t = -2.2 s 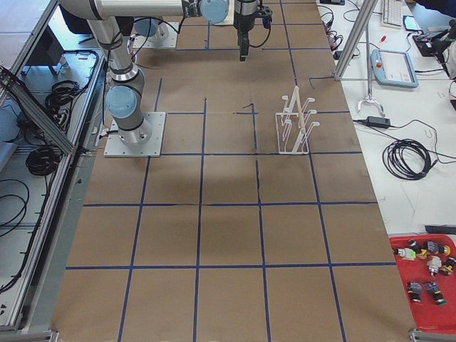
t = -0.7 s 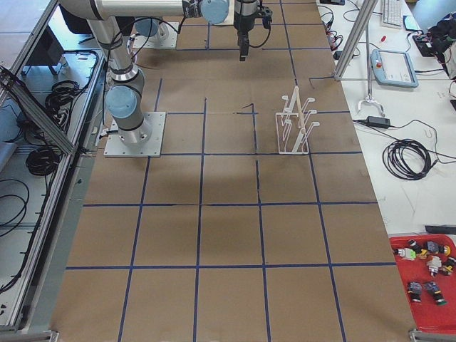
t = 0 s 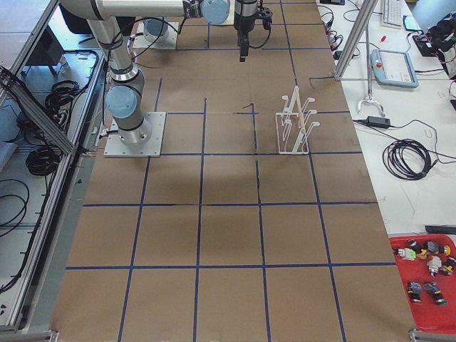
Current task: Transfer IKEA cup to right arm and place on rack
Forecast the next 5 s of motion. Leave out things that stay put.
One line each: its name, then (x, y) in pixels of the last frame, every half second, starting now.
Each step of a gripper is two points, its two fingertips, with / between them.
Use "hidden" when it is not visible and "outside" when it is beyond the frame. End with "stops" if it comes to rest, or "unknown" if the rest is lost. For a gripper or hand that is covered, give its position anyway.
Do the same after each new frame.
robot's left gripper: outside outside (242, 2)/(243, 10) (242, 9)/(242, 17) (242, 11)/(242, 19) (242, 12)/(243, 18) (244, 14)/(244, 15) (248, 1)/(248, 2) outside outside outside

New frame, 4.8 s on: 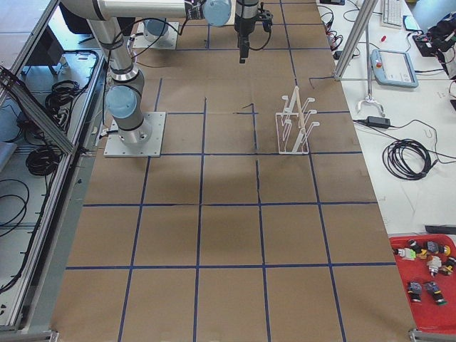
robot's left gripper: outside outside (269, 3)/(269, 3) (260, 13)/(260, 13) (251, 17)/(251, 17) stops
robot's right gripper: (240, 48)/(242, 63) (245, 45)/(247, 60) (264, 33)/(262, 51) (274, 19)/(267, 39) (279, 13)/(268, 34) (268, 22)/(258, 41) (262, 20)/(252, 39) (252, 24)/(240, 39) (253, 21)/(240, 36) (256, 19)/(243, 34) (260, 18)/(247, 32)

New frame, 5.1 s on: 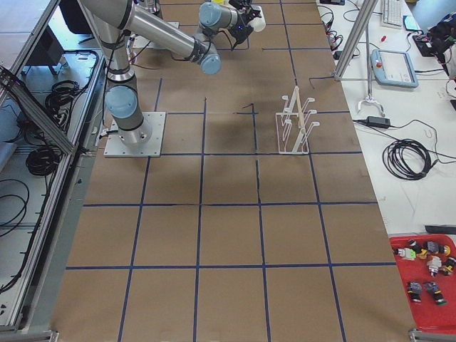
white plastic cup: (257, 19) (258, 18) (258, 18) (259, 17) (259, 17) (259, 17) (259, 17) (259, 17) (264, 18) (272, 25) (284, 36)
robot's left gripper: (250, 17)/(250, 17) (250, 16)/(250, 16) (250, 16)/(250, 16) (251, 15)/(251, 15) (252, 15)/(251, 15) (252, 15)/(251, 15) (252, 14)/(251, 14) (256, 12)/(247, 12) (259, 7)/(245, 7) outside/(254, 0) outside/(266, 1)
robot's right gripper: (261, 18)/(248, 32) (265, 17)/(252, 32) (267, 19)/(254, 33) (268, 18)/(255, 32) (267, 17)/(255, 31) (267, 17)/(256, 29) (266, 18)/(257, 28) (267, 17)/(257, 27) (269, 17)/(260, 27) (282, 23)/(273, 35) (291, 32)/(285, 47)

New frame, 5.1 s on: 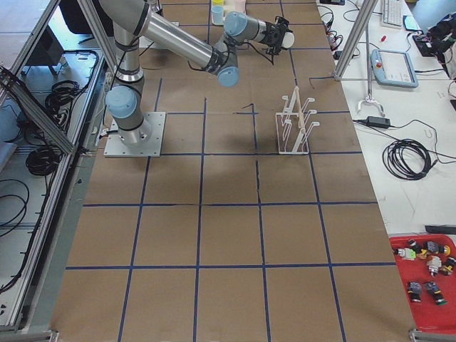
white plastic cup: (286, 38) (298, 51) (310, 64) (320, 77) (319, 84) (317, 92) (311, 103) (308, 108) stops
robot's left gripper: outside/(267, 1) outside outside outside outside outside outside outside/(219, 4) (219, 6)/(218, 14) (218, 10)/(217, 18) (217, 12)/(216, 19)
robot's right gripper: (292, 35)/(287, 50) (300, 48)/(300, 62) (315, 60)/(316, 73) (327, 70)/(330, 82) (328, 81)/(331, 93) (323, 86)/(326, 98) (319, 86)/(321, 99) (317, 82)/(320, 99) (319, 67)/(323, 84) (310, 43)/(312, 62) (296, 23)/(292, 46)

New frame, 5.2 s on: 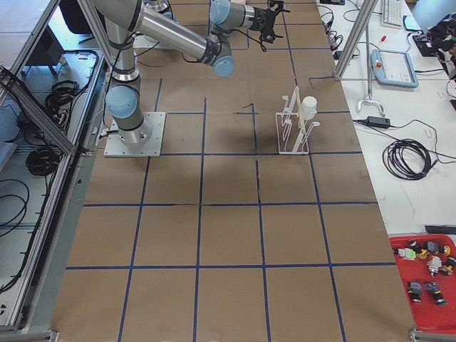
robot's left gripper: (216, 14)/(216, 19) (217, 16)/(217, 16) (224, 3)/(224, 3) outside outside outside outside outside outside (267, 8)/(266, 8) (261, 16)/(260, 16)
robot's right gripper: (289, 14)/(283, 36) (285, 13)/(276, 32) (285, 19)/(275, 37) (285, 21)/(275, 39) (285, 22)/(275, 39) (285, 22)/(274, 40) (283, 25)/(273, 42) (283, 25)/(272, 42) (279, 21)/(268, 38) (276, 16)/(265, 33) (274, 15)/(264, 32)

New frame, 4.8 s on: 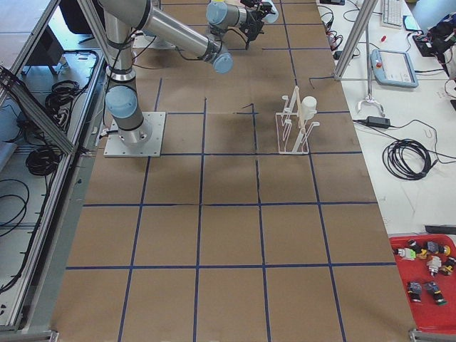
robot's left gripper: (262, 13)/(262, 14) (260, 15)/(260, 16) (261, 15)/(260, 15) (260, 15)/(260, 15) (260, 15)/(260, 15) (260, 15)/(260, 15) (260, 15)/(260, 15) (260, 14)/(260, 14) (262, 14)/(258, 15) (267, 10)/(252, 11) (270, 1)/(257, 3)
robot's right gripper: (274, 15)/(264, 32) (272, 14)/(262, 31) (273, 12)/(263, 29) (274, 10)/(264, 27) (275, 9)/(265, 26) (275, 9)/(265, 26) (275, 11)/(266, 26) (274, 12)/(267, 24) stops

